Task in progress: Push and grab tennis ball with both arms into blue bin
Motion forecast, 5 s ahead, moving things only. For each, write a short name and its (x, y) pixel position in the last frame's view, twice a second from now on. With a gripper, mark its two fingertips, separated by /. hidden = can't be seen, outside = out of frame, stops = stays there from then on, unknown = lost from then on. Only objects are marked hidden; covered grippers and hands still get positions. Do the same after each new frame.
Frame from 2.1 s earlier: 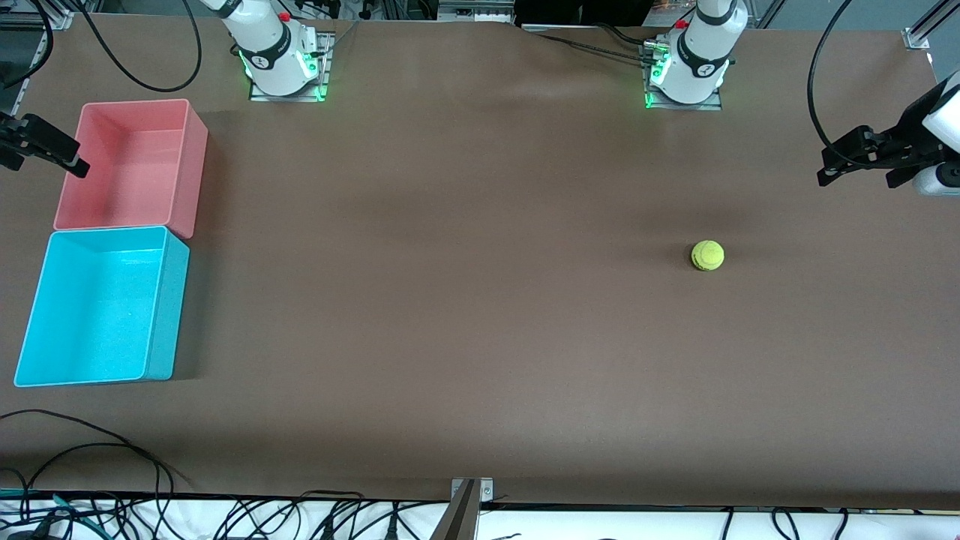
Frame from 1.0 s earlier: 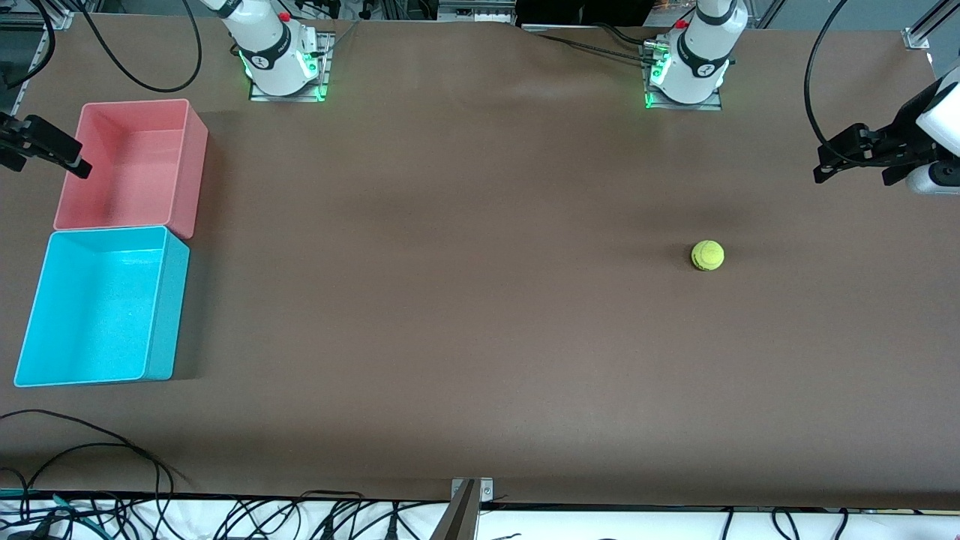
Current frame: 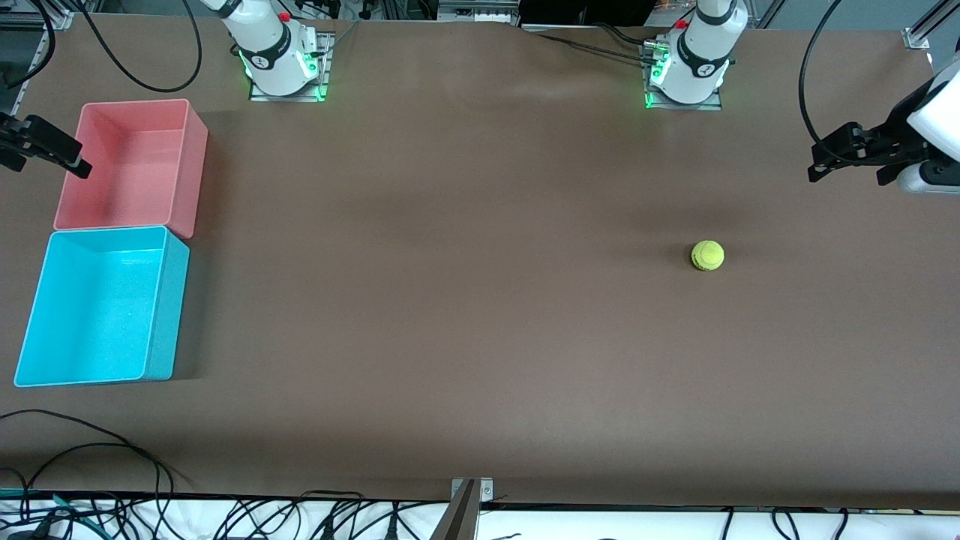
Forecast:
robot's left gripper: (807, 174)/(870, 178) (790, 172)/(853, 177) (798, 172)/(861, 177) (818, 175)/(881, 177) (815, 175)/(879, 178) (812, 175)/(876, 178) (814, 175)/(877, 178) (807, 179)/(870, 182) (803, 188)/(865, 191) (798, 217)/(856, 218) (789, 219)/(844, 219)

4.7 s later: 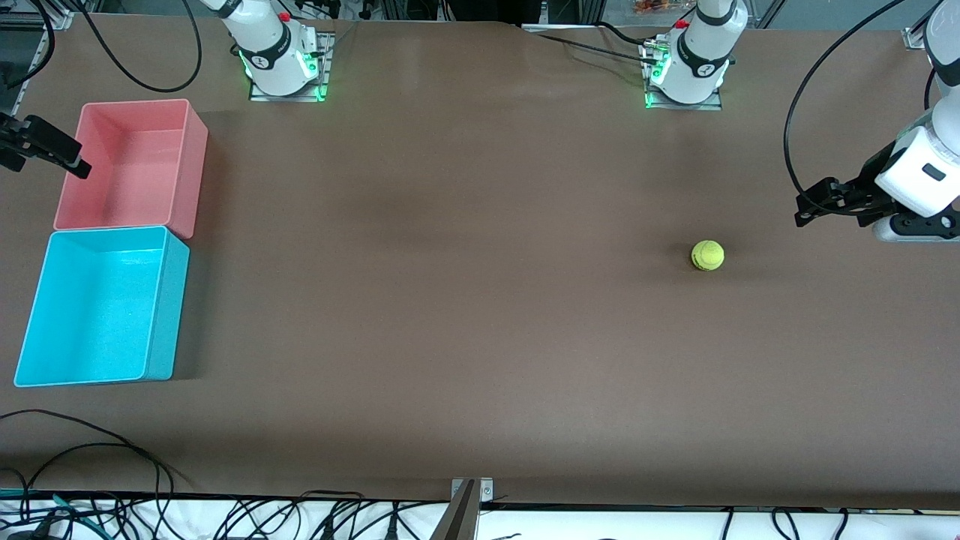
robot's left gripper: (794, 219)/(851, 219) (790, 224)/(844, 224) (772, 244)/(823, 244) (744, 249)/(788, 249) (738, 239)/(758, 241) (753, 241)/(753, 241) (752, 245)/(753, 246) (755, 253)/(755, 253) (750, 256)/(750, 256) (738, 256)/(738, 256) (735, 257)/(735, 257)

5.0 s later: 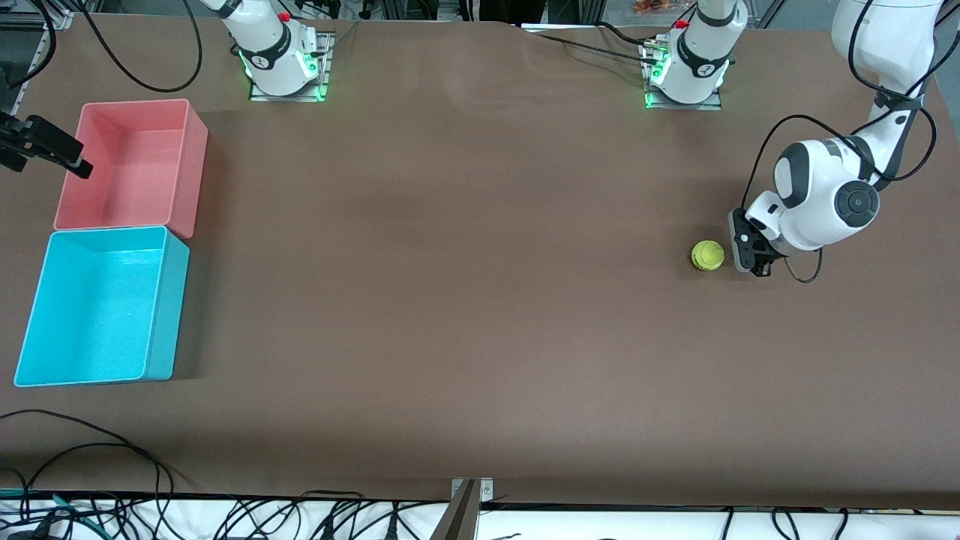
yellow tennis ball: (708, 255) (708, 255) (643, 260) (553, 268) (472, 278) (398, 289) (340, 300) (297, 310) (265, 320) (240, 330) (226, 338)
robot's left gripper: (735, 257)/(735, 257) (733, 257)/(733, 257) (666, 253)/(666, 254) (663, 256)/(663, 256) (683, 257)/(687, 265) (697, 248)/(712, 275) (726, 244)/(755, 281) (757, 229)/(796, 265) (795, 209)/(846, 243) (821, 175)/(882, 201) (841, 140)/(906, 154)
robot's right gripper: (25, 166)/(86, 172) (25, 166)/(86, 173) (28, 167)/(89, 173) (28, 167)/(89, 173) (26, 171)/(87, 177) (29, 176)/(90, 183) (40, 184)/(101, 190) (65, 194)/(126, 198) (145, 276)/(199, 275) (184, 314)/(231, 310) (202, 342)/(244, 338)

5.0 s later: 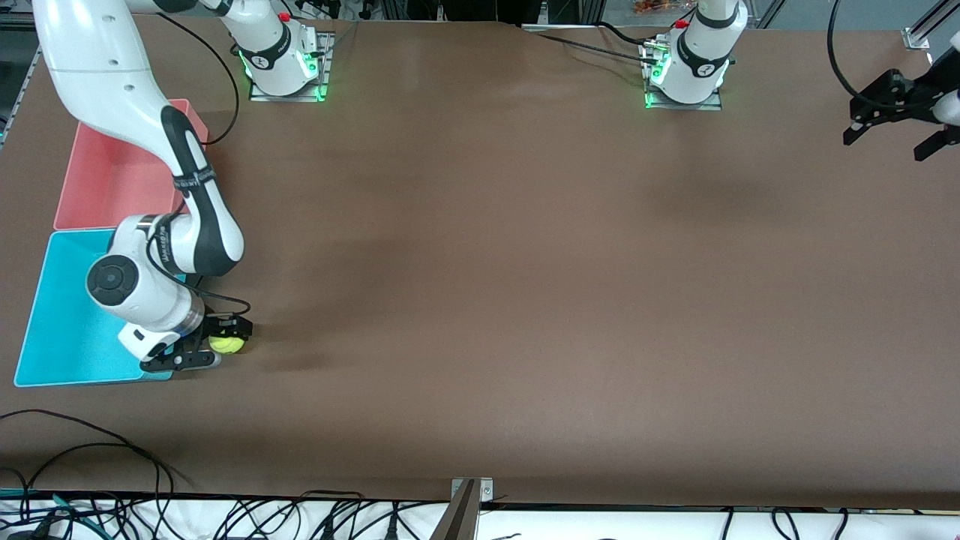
yellow tennis ball: (226, 337) (225, 340) (217, 337) (174, 308) (131, 278) (124, 262) (129, 252) (139, 255) stops
robot's left gripper: (840, 141)/(904, 156) (839, 137)/(903, 151) (836, 136)/(902, 150) (826, 142)/(891, 153) (822, 142)/(884, 147) (829, 151)/(891, 155) stops
robot's right gripper: (201, 340)/(244, 336) (205, 349)/(247, 345) (212, 350)/(241, 347) (204, 337)/(233, 334) (130, 287)/(162, 285) (104, 266)/(134, 263) (121, 260)/(149, 258) (120, 262)/(157, 259) (100, 261)/(143, 258) (64, 234)/(113, 233) (29, 218)/(87, 217)

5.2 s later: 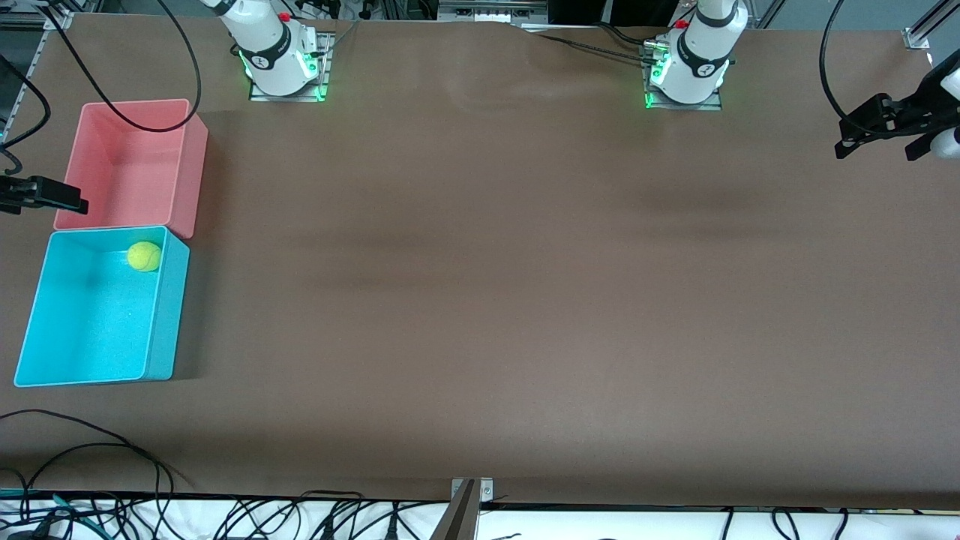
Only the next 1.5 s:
robot's right gripper: (22, 208)/(83, 208) (18, 207)/(81, 210) (42, 187)/(104, 189) (84, 164)/(143, 165)

